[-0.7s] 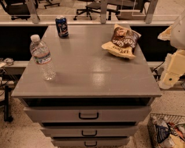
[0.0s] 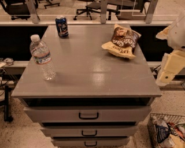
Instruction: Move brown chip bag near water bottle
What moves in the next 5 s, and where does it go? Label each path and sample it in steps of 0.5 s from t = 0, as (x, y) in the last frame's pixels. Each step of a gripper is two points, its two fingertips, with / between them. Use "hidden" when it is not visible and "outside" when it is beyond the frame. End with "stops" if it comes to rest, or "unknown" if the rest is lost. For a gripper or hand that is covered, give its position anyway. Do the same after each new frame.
brown chip bag: (123, 42) (123, 42) (123, 42) (123, 42) (123, 42) (119, 42) (118, 43) (116, 45) (112, 46) (105, 50) (96, 56)
robot gripper: (156, 36)/(158, 84) (152, 34)/(148, 74) (147, 31)/(137, 65) (141, 32)/(127, 58) (133, 37)/(120, 56) (127, 42)/(118, 52) (123, 42)/(119, 47) (120, 41)/(119, 44) (115, 43)/(116, 46) (109, 47)/(110, 50) (101, 54)/(103, 57)

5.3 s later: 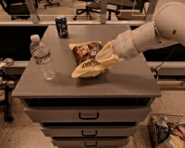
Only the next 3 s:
brown chip bag: (90, 60) (82, 63) (77, 65) (74, 66) (72, 66) stops
robot gripper: (96, 58)/(97, 62) (88, 62)/(90, 66) (82, 64)/(83, 68) (78, 66)/(80, 70) (75, 67)/(77, 71) (84, 44)/(87, 71) (92, 21)/(97, 71)

